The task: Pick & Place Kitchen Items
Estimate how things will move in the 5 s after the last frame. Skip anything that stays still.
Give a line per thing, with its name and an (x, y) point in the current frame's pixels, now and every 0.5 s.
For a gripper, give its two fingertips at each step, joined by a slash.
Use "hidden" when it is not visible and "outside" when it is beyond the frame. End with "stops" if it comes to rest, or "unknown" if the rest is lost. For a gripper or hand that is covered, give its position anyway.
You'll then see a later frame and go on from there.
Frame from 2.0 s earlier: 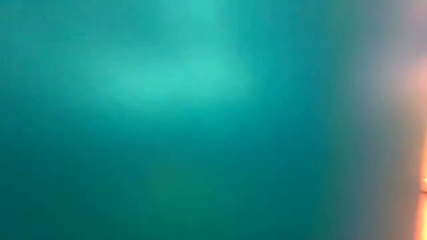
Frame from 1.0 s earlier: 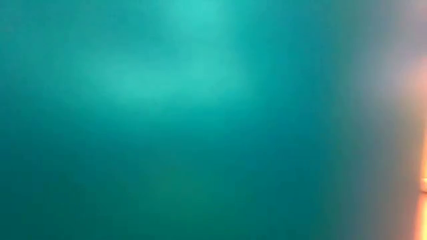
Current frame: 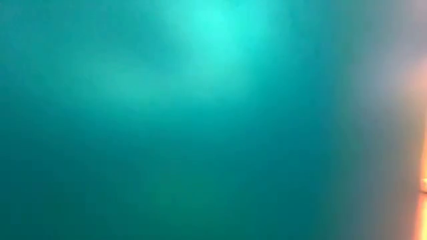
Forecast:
blue plastic bin: (209, 120) (209, 120) (209, 120) (209, 120) (209, 120) (209, 120) (209, 120) (209, 120) (209, 120) (174, 120) (164, 127)

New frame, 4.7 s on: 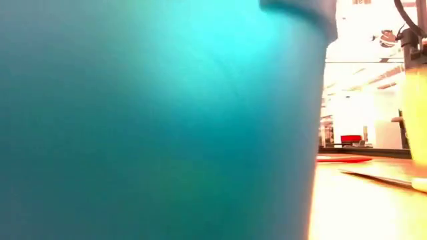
blue plastic bin: (160, 120) (166, 131) stops
left gripper: outside (107, 113)/(117, 113) (103, 107)/(123, 107) (144, 87)/(155, 89) (185, 68)/(186, 71) (226, 49)/(217, 53) (221, 86)/(209, 90) (214, 119)/(200, 123) (204, 133)/(187, 136) (204, 144)/(187, 147) (202, 149)/(188, 151)
right gripper: outside outside outside outside outside (314, 110)/(322, 115) (307, 103)/(315, 107) (302, 97)/(310, 101) stops

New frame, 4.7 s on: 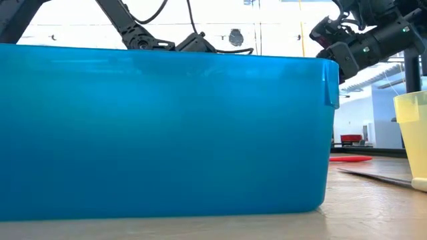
beige utensil: hidden hidden hidden hidden hidden (255, 13) (254, 10) (253, 8) (253, 8) (258, 17) (291, 30)
left gripper: (204, 145)/(187, 148) (200, 152)/(189, 153) (196, 153)/(191, 155) (227, 115)/(222, 117) (258, 76)/(254, 79) (265, 28)/(261, 31) (266, 4)/(263, 7) (268, 1)/(264, 3) (268, 0)/(264, 3) (264, 11)/(259, 16) (261, 22)/(254, 30)
right gripper: (302, 97)/(310, 102) (304, 99)/(312, 104) (312, 109)/(320, 114) (295, 84)/(303, 92) (278, 58)/(287, 70) (269, 23)/(268, 38) (267, 4)/(261, 18) (269, 0)/(265, 6) (271, 0)/(269, 1) (273, 2)/(271, 5) (297, 6)/(293, 13)

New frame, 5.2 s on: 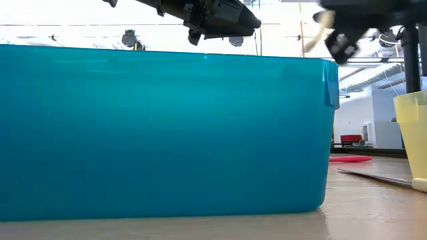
yellow plastic bin: (415, 137) (415, 137) (415, 137) (412, 118) (409, 100) (410, 119) (410, 137) stops
left gripper: (261, 23)/(254, 32) (261, 27)/(253, 35) (258, 36)/(250, 44) (256, 41)/(248, 49) (254, 47)/(246, 55) (253, 50)/(245, 58) (253, 49)/(245, 56) (256, 39)/(249, 47) (259, 29)/(254, 39) (255, 39)/(248, 48) (250, 50)/(243, 57)
right gripper: (320, 7)/(314, 17) (424, 37)/(426, 47) outside outside outside outside outside outside outside outside outside

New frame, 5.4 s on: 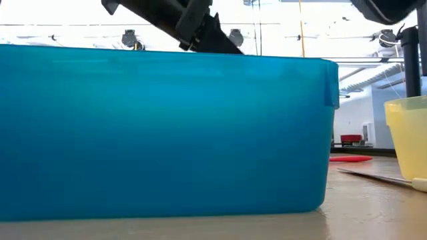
left gripper: (247, 58)/(239, 65) (243, 63)/(235, 70) (240, 68)/(231, 75) (238, 72)/(229, 79) (236, 77)/(226, 83) (235, 77)/(225, 83) (232, 80)/(222, 86) (232, 80)/(222, 86) (232, 80)/(222, 86) (232, 80)/(222, 86) (230, 83)/(221, 89)
right gripper: outside outside outside outside (426, 127)/(426, 125) (426, 100)/(426, 93) outside outside (424, 101)/(426, 123) (426, 106)/(426, 121) (426, 125)/(426, 139)

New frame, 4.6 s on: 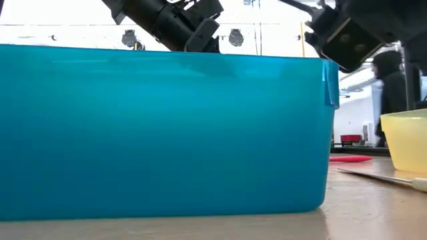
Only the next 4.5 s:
knife with cream handle: (395, 180) (395, 180) (395, 180) (394, 180) (392, 180) (391, 170) (394, 122) (395, 73) hidden hidden
left gripper: (232, 80)/(222, 86) (230, 84)/(220, 89) (229, 85)/(220, 91) stops
right gripper: (426, 107)/(426, 120) (426, 130)/(426, 143) (426, 157)/(426, 170) (426, 166)/(426, 176) (426, 176)/(426, 182) (426, 173)/(426, 176) (424, 130)/(426, 132) outside outside outside

